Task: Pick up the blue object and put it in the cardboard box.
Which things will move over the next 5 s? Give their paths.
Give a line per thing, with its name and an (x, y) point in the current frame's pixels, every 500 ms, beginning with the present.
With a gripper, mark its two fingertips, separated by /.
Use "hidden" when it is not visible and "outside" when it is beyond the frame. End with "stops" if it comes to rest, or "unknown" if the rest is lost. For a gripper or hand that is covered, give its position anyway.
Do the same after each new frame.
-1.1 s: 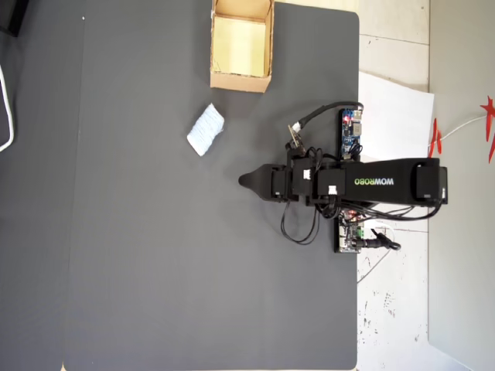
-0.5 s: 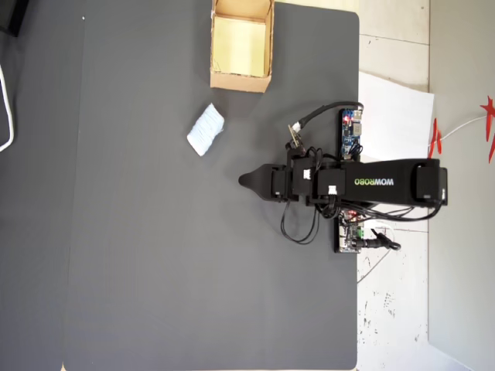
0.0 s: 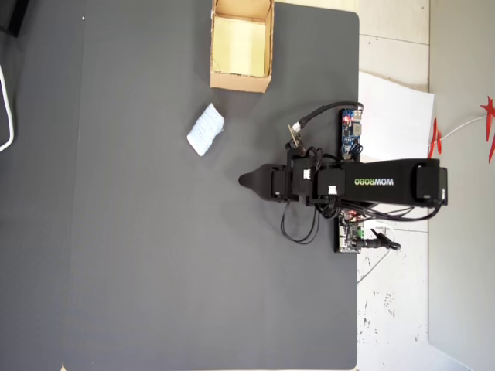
light blue yarn bundle: (206, 129) (206, 129) (206, 129) (206, 129) (206, 129) (206, 129) (205, 128) (201, 120) (208, 91) (239, 47) (239, 29)
gripper: (244, 182)/(236, 179) (244, 182)/(236, 179) (243, 184)/(236, 183) (238, 175)/(232, 179) (221, 156)/(211, 159) (209, 129)/(194, 126) (197, 121)/(181, 117) (182, 107)/(174, 104) (192, 72)/(191, 66) (238, 19)/(236, 10) (241, 18)/outside

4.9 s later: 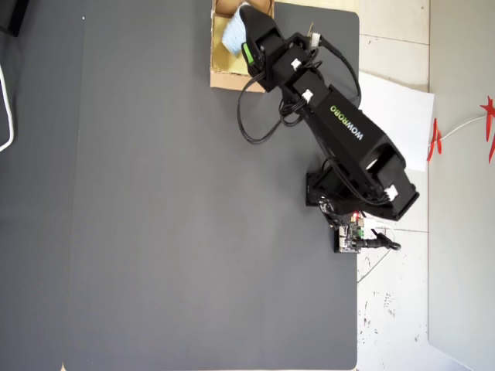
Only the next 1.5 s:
gripper: (240, 18)/outside (234, 53)/(232, 38) (227, 149)/(228, 143) (241, 184)/(235, 179)

